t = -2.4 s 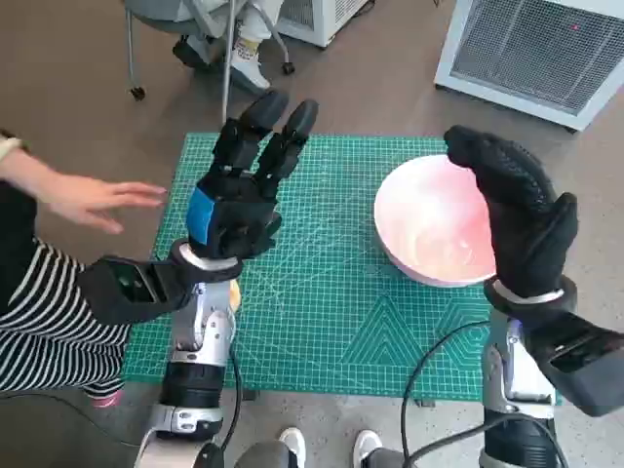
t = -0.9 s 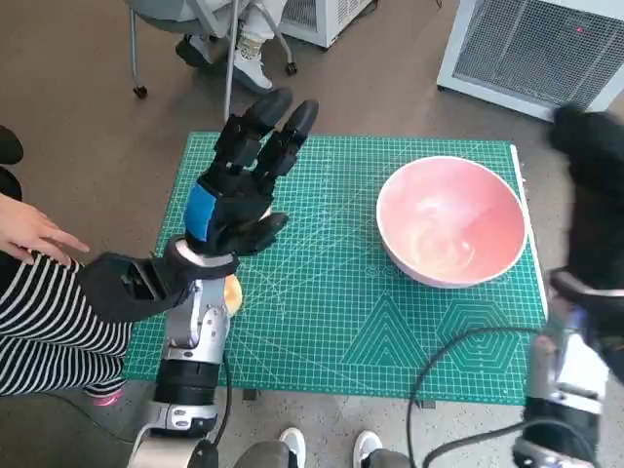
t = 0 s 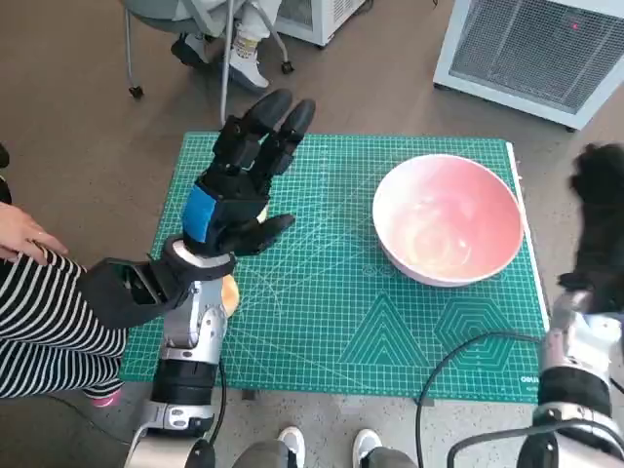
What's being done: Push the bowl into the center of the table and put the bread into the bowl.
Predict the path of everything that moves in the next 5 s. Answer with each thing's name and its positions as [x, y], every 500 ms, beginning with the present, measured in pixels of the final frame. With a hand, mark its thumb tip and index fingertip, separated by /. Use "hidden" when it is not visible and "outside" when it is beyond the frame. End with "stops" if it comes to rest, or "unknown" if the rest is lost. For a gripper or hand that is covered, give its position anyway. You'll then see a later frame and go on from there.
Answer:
pink bowl: [449, 220] [442, 222] [419, 223] [372, 228] [338, 235] [331, 238] stops
left robot hand: [292, 219]/[309, 102] [293, 221]/[307, 108] [291, 223]/[302, 113] [287, 224]/[295, 117] [287, 228]/[295, 121] [288, 231]/[297, 124] [276, 226]/[285, 120] [245, 215]/[252, 106] [219, 209]/[230, 108] [203, 209]/[223, 122] [193, 210]/[220, 137]
right robot hand: [622, 195]/[588, 152] [581, 194]/[540, 175] [535, 189]/[491, 184] [492, 176]/[447, 170] [475, 162]/[426, 155] [505, 144]/[452, 128] [539, 156]/[450, 114] [542, 186]/[425, 126] [541, 201]/[419, 137] [540, 210]/[420, 144] [540, 218]/[421, 150]
human hand: [16, 258]/[46, 262] [15, 250]/[43, 254] [18, 249]/[42, 243] [22, 261]/[37, 242] [20, 271]/[33, 253] [18, 272]/[32, 253] [14, 274]/[26, 256] [10, 273]/[20, 253] outside outside outside

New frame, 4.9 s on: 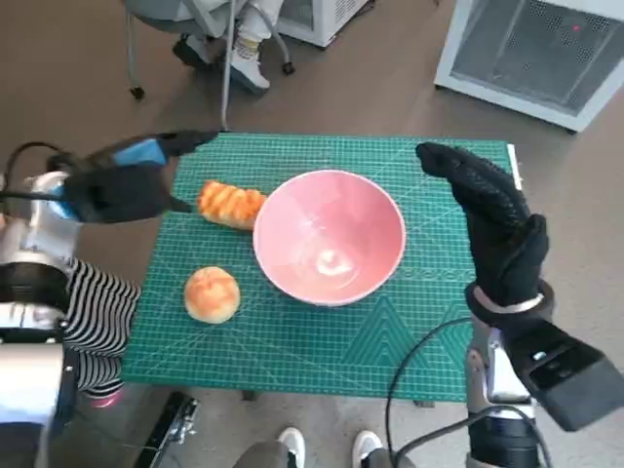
long ridged bread: [233, 206] [233, 206] [233, 206] [233, 206] [232, 208] [224, 192] [227, 174] [270, 146] [304, 151] [322, 205] [325, 244]
left robot hand: [191, 209]/[217, 134] [202, 215]/[230, 152] [213, 221]/[244, 170] [224, 223]/[255, 184] [224, 224]/[257, 190] [218, 210]/[244, 173] [219, 192]/[242, 152] [254, 165]/[285, 118] [282, 167]/[321, 118] [301, 210]/[349, 169] [300, 237]/[355, 189]
right robot hand: [539, 217]/[420, 149] [546, 221]/[424, 153] [552, 225]/[428, 157] [557, 234]/[432, 163] [565, 242]/[439, 168] [565, 242]/[439, 167] [565, 242]/[440, 167] [567, 243]/[440, 167] [568, 244]/[441, 168] [568, 244]/[440, 169] [573, 246]/[444, 171]

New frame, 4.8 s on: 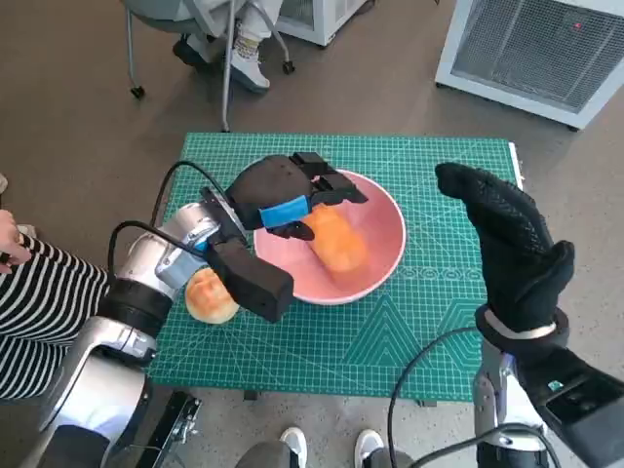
long ridged bread: [333, 238] [317, 251] [322, 253] stops
round bread bun: [213, 294] [213, 294] [216, 293] [216, 293] [216, 293] [215, 292] [211, 290] [208, 287] [238, 263] [276, 234] [308, 224]
left robot hand: [312, 236]/[366, 200] [272, 239]/[328, 173] [208, 251]/[255, 164] [192, 294]/[245, 208] [197, 310]/[249, 229] [199, 313]/[250, 246] [196, 309]/[246, 259] [193, 306]/[242, 272] [225, 285]/[273, 252] [267, 261]/[314, 224] [297, 252]/[350, 212]
right robot hand: [567, 245]/[440, 170] [577, 248]/[447, 172] [572, 251]/[442, 174] [563, 245]/[437, 172] [558, 237]/[430, 168] [557, 236]/[427, 169] [559, 238]/[428, 170] [560, 240]/[430, 172] [560, 241]/[430, 173] stops
human hand: [10, 272]/[23, 260] [9, 279]/[29, 262] outside [18, 256]/[45, 243] [17, 264]/[41, 252] [18, 267]/[39, 256] [16, 265]/[35, 257] [15, 264]/[32, 259] [16, 264]/[35, 261] [18, 264]/[41, 262] [24, 266]/[48, 264]

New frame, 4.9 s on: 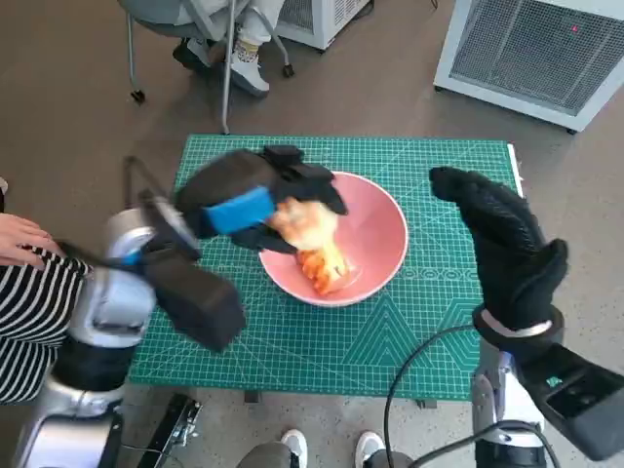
round bread bun: [304, 220] [322, 237] [365, 246] [349, 224] [346, 219] stops
left robot hand: [295, 250]/[344, 212] [305, 263]/[371, 214] [321, 259]/[383, 177] [328, 207]/[347, 82] [291, 205]/[317, 76] [270, 213]/[292, 79] [271, 210]/[286, 85] [267, 209]/[283, 86] [269, 208]/[288, 89] [270, 208]/[293, 91] [270, 207]/[296, 88]
right robot hand: [561, 242]/[433, 175] [574, 246]/[443, 173] [580, 244]/[449, 170] [581, 228]/[451, 157] [591, 195]/[453, 125] [600, 155]/[455, 90] [600, 138]/[454, 79] [597, 137]/[453, 81] [599, 139]/[455, 83] [600, 141]/[456, 86] [601, 145]/[456, 88]
human hand: [19, 264]/[43, 266] [41, 271]/[66, 257] [19, 267]/[37, 264] [10, 274]/[22, 263] [14, 271]/[25, 258] [16, 268]/[27, 256] [18, 266]/[31, 256] [19, 266]/[35, 256] [24, 269]/[39, 259] [28, 272]/[41, 262] [24, 275]/[38, 265]

